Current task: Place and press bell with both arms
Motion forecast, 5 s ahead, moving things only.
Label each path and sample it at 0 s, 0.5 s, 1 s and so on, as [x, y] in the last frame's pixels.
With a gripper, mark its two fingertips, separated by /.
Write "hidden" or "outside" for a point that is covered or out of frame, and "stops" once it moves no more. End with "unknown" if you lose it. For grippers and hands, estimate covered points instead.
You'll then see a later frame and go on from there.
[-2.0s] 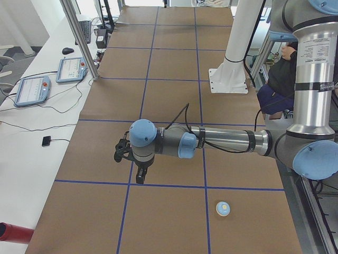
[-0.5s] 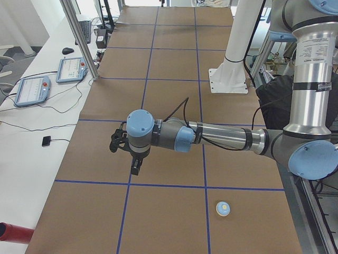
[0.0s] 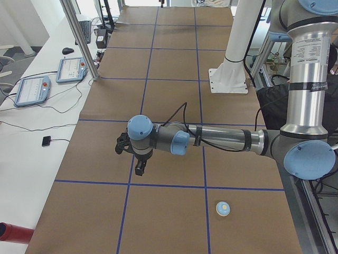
robot's left gripper: [142, 172]/[148, 154] [167, 191]/[171, 174] [195, 208]/[198, 190] [208, 213]/[210, 194] [214, 214]/[217, 196] [218, 216]/[221, 198] [219, 216]/[222, 198] [220, 218]/[224, 200] [221, 218]/[224, 201] stops

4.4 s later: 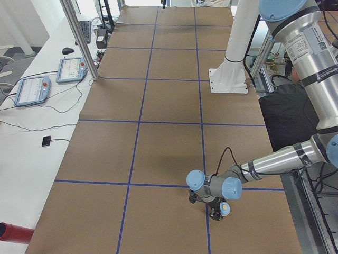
small blue bell: [223, 208] [221, 206] [219, 203] [216, 200] [205, 193] [183, 174] [161, 154] [147, 134] [150, 115] [153, 95] [156, 85]
robot's left gripper: [221, 217]/[224, 202] [222, 216]/[224, 203] [220, 213]/[223, 201] [215, 206]/[218, 194] [201, 199]/[205, 187] [175, 185]/[179, 174] [154, 162]/[159, 152] [141, 140]/[145, 130] [142, 117]/[145, 109] [150, 96]/[152, 90] [158, 88]/[158, 82]

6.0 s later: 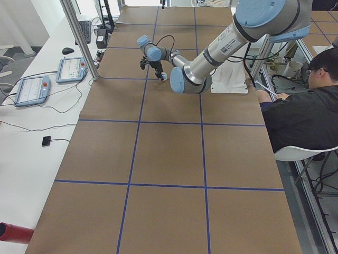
robot's left gripper: [163, 81]/[163, 75] [164, 82]/[164, 75] [159, 78]/[160, 70] [149, 73]/[150, 64] [144, 93]/[146, 81] [135, 129]/[142, 116] [141, 176]/[150, 158] [160, 199]/[164, 178] [162, 195]/[164, 175] [159, 189]/[161, 170] [159, 189]/[161, 170]
robot's right gripper: [163, 12]/[161, 7] [163, 12]/[161, 7] [163, 12]/[161, 7] [161, 12]/[159, 7] [159, 15]/[157, 11] [158, 23]/[157, 19] [157, 29]/[157, 27] [160, 40]/[160, 36] [165, 48]/[165, 43] [164, 64]/[165, 58] [160, 75]/[161, 68]

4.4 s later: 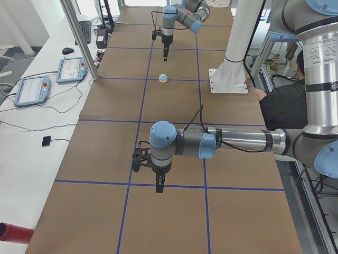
robot's right gripper: [165, 62]/[166, 55] [160, 74]/[161, 67] [160, 76]/[161, 72] [162, 75]/[162, 75] [163, 76]/[163, 76] [163, 76]/[163, 76] [163, 76]/[163, 76] [164, 76]/[164, 76] [164, 76]/[164, 76] [162, 72]/[162, 71] [155, 54]/[156, 50]

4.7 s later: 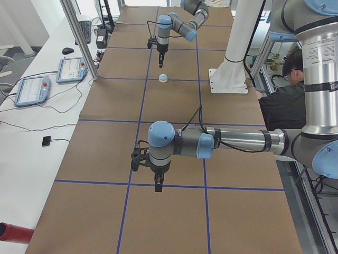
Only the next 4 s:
robot's left gripper: [158, 189]/[160, 170] [158, 188]/[160, 169] [155, 179]/[157, 160] [157, 177]/[158, 157] [157, 178]/[158, 158] [157, 179]/[159, 160] stops
robot's right gripper: [160, 68]/[160, 66] [152, 43]/[152, 37] [150, 17]/[148, 12] [160, 7]/[158, 3] [165, 6]/[164, 2] stops

